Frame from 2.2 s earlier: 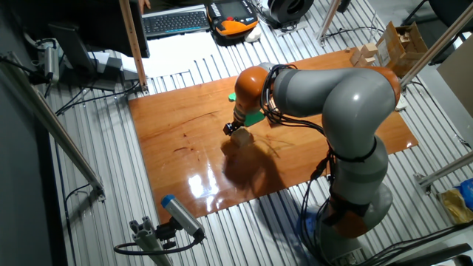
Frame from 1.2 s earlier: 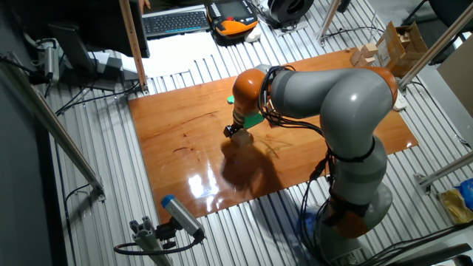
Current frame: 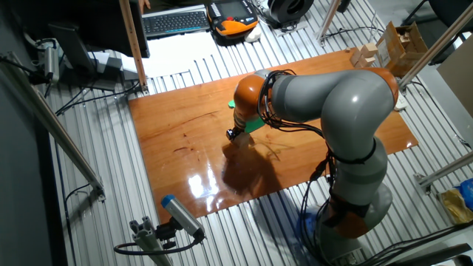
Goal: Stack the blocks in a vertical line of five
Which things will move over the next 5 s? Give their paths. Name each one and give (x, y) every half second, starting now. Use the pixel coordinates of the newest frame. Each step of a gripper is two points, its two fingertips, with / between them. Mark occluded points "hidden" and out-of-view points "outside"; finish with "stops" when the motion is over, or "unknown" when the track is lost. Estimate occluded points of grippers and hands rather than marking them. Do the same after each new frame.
wooden block: (242, 138) (242, 138) (242, 138) (242, 138) (242, 138) (242, 138) (242, 138) (242, 131) (244, 124) (248, 120) (257, 111)
gripper: (233, 136)/(246, 130) (234, 137)/(246, 129) (234, 137)/(246, 129) (234, 137)/(246, 130) (234, 138)/(246, 130) (235, 138)/(246, 131) (236, 137)/(246, 131) (236, 132)/(246, 126) (237, 125)/(248, 121) (241, 121)/(252, 117) (251, 110)/(263, 107)

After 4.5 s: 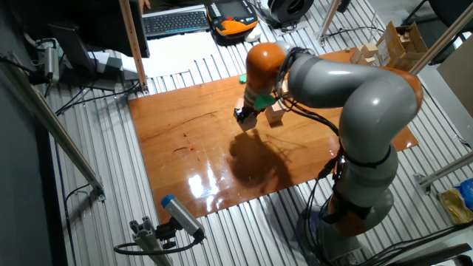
wooden block: (248, 120) (257, 111) (265, 107) (270, 106) (274, 106) (278, 106) (283, 107) stops
gripper: (241, 121)/(252, 117) (251, 110)/(263, 107) (259, 106)/(271, 102) (264, 105)/(276, 102) (268, 105)/(280, 102) (271, 105)/(283, 102) (276, 107)/(288, 104) stops

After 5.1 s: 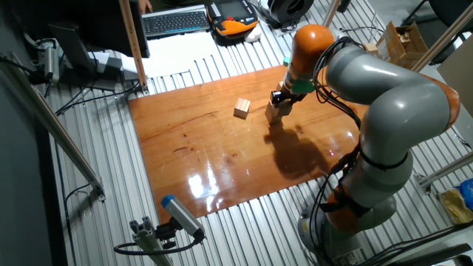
gripper: (275, 105)/(288, 104) (275, 105)/(288, 105) (273, 104)/(286, 102) (273, 102)/(286, 101) (275, 99)/(287, 97) stops

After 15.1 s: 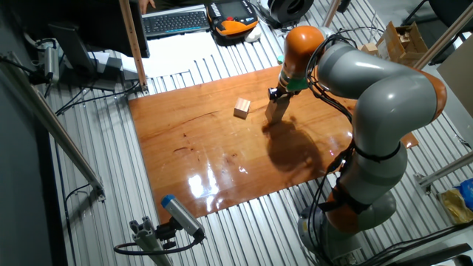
gripper: (273, 100)/(286, 98) (273, 100)/(285, 98) (273, 100)/(285, 98) (272, 100)/(287, 98) (272, 100)/(287, 97) (271, 97)/(290, 94) (270, 91)/(289, 88) (268, 89)/(283, 86) (264, 89)/(273, 89) (262, 89)/(263, 89) (260, 90)/(260, 90)

